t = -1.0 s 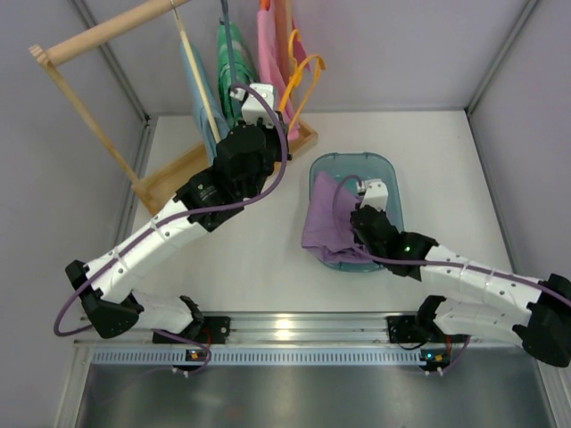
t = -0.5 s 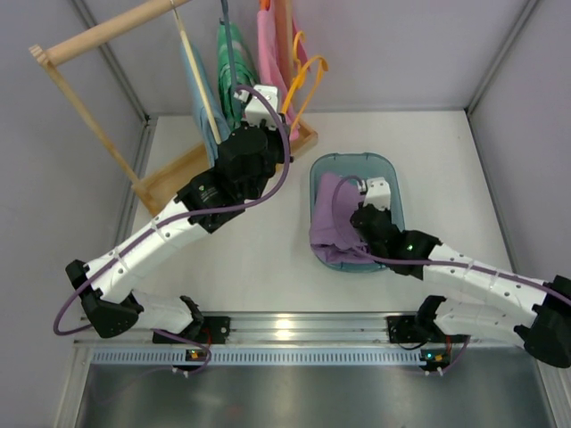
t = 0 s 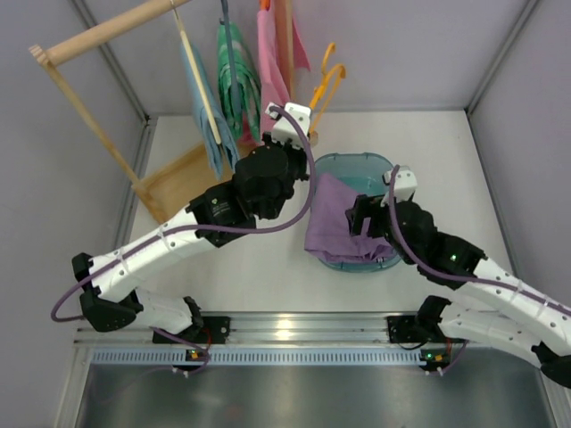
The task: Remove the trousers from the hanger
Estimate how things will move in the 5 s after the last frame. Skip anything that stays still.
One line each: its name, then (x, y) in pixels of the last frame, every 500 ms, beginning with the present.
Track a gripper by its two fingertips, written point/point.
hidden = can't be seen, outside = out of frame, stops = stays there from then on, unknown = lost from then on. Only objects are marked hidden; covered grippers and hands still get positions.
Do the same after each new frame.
yellow-orange plastic hanger: (325, 95) (291, 84) (229, 68) (164, 73) (151, 78) (113, 82) (135, 89) (150, 75) (118, 62) (104, 69) (106, 79)
wooden clothes rack: (186, 123) (186, 123) (186, 123) (186, 123) (186, 123) (186, 123) (186, 123) (186, 123) (183, 121) (175, 117) (174, 121)
blue garment on cream hanger: (209, 105) (209, 105) (209, 105) (209, 105) (209, 105) (209, 105) (209, 105) (209, 105) (206, 104) (193, 100) (197, 104)
green patterned garment on grey hanger: (238, 78) (238, 78) (238, 78) (238, 78) (238, 78) (238, 78) (238, 78) (238, 78) (235, 77) (223, 76) (226, 78)
pink garment on orange hanger: (277, 80) (277, 80) (277, 80) (277, 80) (277, 80) (277, 80) (277, 80) (277, 80) (275, 80) (264, 80) (264, 79)
robot's left gripper: (300, 135)/(305, 137) (267, 134)/(273, 136) (206, 117)/(213, 117) (143, 118)/(149, 117) (142, 123)/(149, 123) (99, 128)/(106, 127) (127, 142)/(133, 141) (169, 121)/(175, 120) (139, 94)/(144, 92) (130, 111)/(134, 109) (116, 138)/(152, 121)
robot's right gripper: (346, 212)/(375, 206) (342, 237)/(360, 233) (335, 236)/(364, 232) (334, 237)/(363, 233) (331, 237)/(360, 232) (329, 236)/(358, 232) (322, 236)/(350, 231) stops

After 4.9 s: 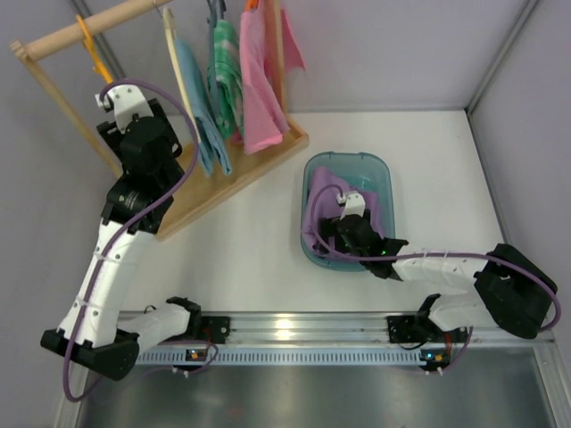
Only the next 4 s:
yellow-orange plastic hanger: (105, 78) (114, 84) (113, 84) (106, 89) (105, 88) (110, 87) (108, 88) (109, 88) (113, 87)
robot's left gripper: (121, 133)/(149, 119) (108, 136)/(149, 120) (215, 108)/(248, 110) (293, 173)/(328, 188) (275, 189)/(306, 195) (302, 207)/(327, 212) (325, 227)/(331, 229) (317, 210)/(340, 219) (249, 202)/(276, 207)
robot's right gripper: (319, 237)/(347, 231) (320, 203)/(350, 196) (335, 211)/(365, 208) (345, 222)/(371, 222) (356, 224)/(357, 224) (351, 211)/(376, 210) (356, 211)/(386, 211) (358, 210)/(389, 211) (355, 203)/(385, 200)

